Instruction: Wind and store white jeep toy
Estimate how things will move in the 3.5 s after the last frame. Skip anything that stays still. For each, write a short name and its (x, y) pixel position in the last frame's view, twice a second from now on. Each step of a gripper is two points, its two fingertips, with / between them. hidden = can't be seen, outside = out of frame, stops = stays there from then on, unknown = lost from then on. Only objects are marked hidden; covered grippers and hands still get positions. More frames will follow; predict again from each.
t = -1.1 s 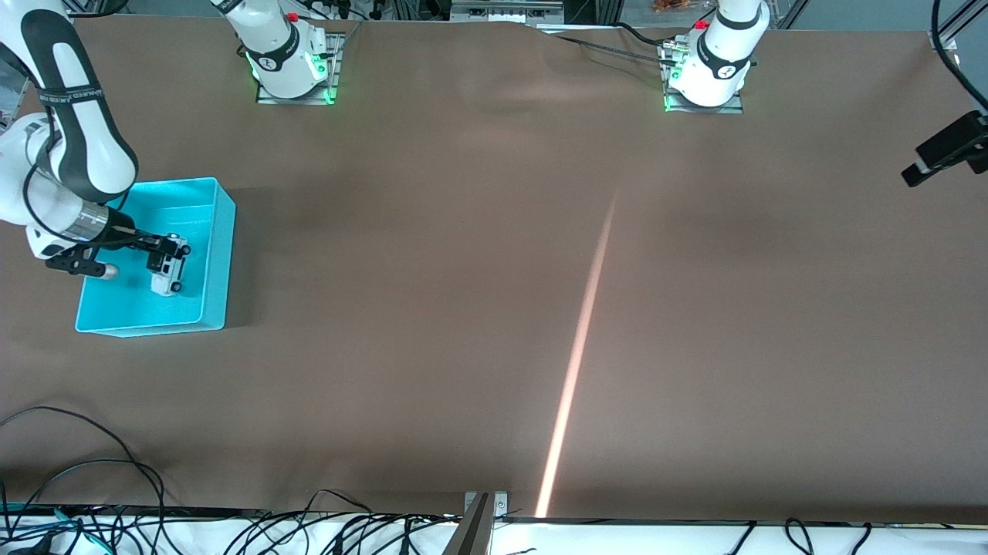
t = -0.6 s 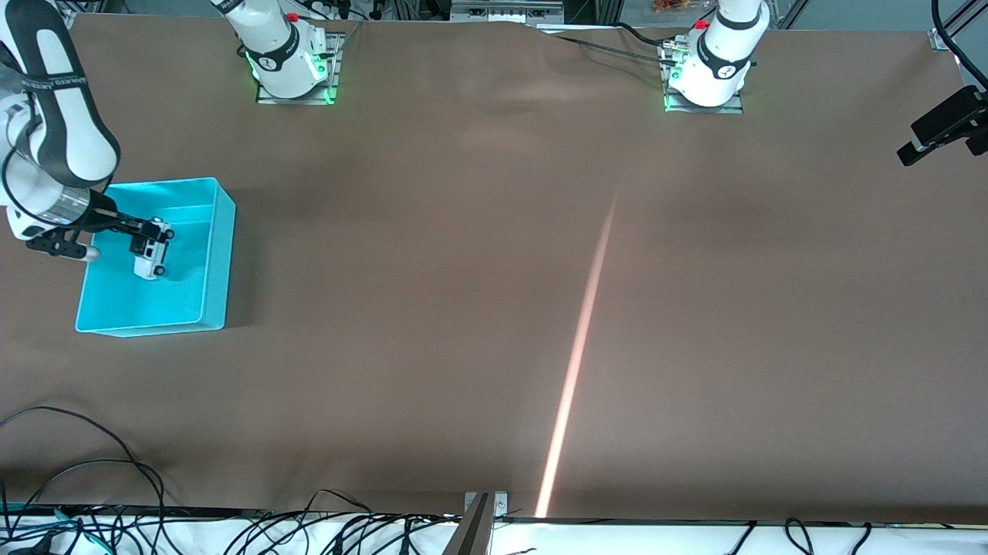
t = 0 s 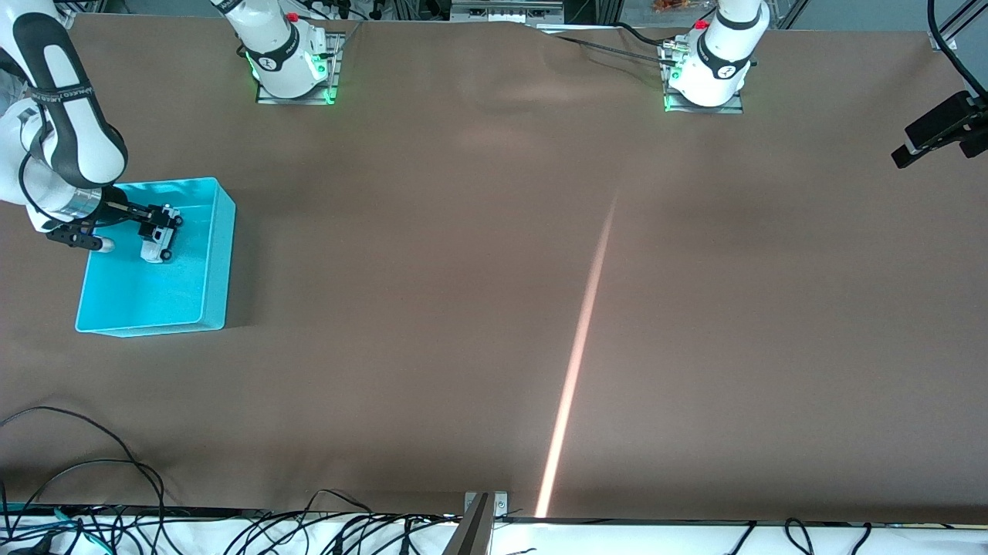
robot's left gripper: (898, 161)/(961, 152) (865, 168)/(927, 161) (851, 172)/(912, 166) (859, 179)/(920, 172) (868, 183)/(928, 173) (873, 185)/(933, 173) (870, 199)/(929, 190) (850, 202)/(909, 195)
robot's right gripper: (152, 218)/(171, 223) (143, 213)/(166, 221) (98, 218)/(133, 230) (73, 214)/(111, 228) outside/(13, 171) (29, 199)/(85, 212) (26, 199)/(85, 211) (17, 200)/(77, 209)

